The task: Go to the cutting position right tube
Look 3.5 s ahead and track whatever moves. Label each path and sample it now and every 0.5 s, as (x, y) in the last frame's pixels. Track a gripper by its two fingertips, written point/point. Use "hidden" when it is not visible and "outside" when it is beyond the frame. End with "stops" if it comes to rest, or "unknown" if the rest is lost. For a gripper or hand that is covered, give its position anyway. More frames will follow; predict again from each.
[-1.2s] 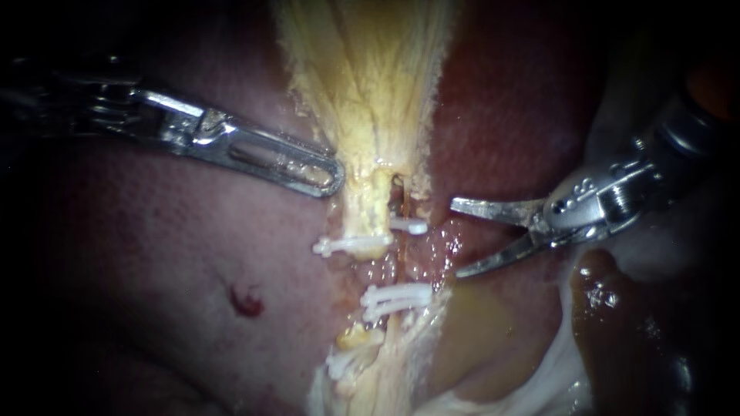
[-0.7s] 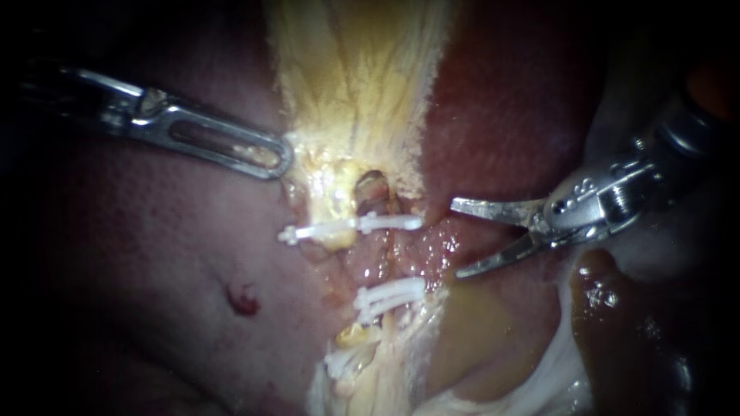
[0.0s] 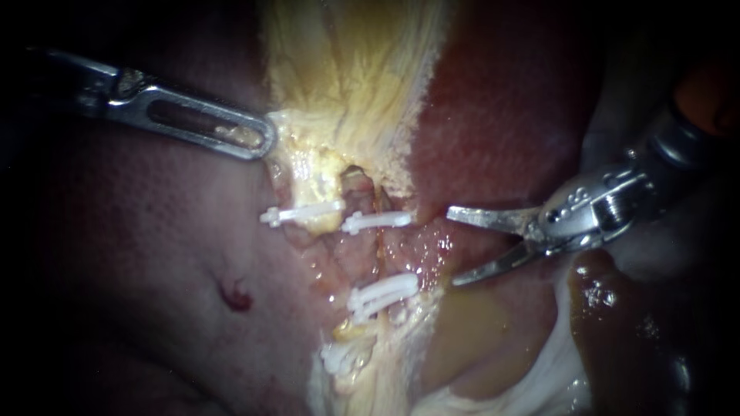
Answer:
white surgical clip: (378, 221) (378, 221) (378, 221) (378, 221) (377, 222) (371, 224) (364, 225) (362, 228)
pair of white surgical clips: (383, 297) (383, 297) (383, 297) (383, 297) (382, 298) (377, 301) (370, 304) (367, 306)
right gripper: (447, 213)/(452, 283) (417, 230)/(416, 292) (396, 232)/(392, 289) (375, 234)/(374, 287) (351, 245)/(355, 298) (338, 248)/(346, 302) (318, 245)/(328, 296) (314, 251)/(321, 301)

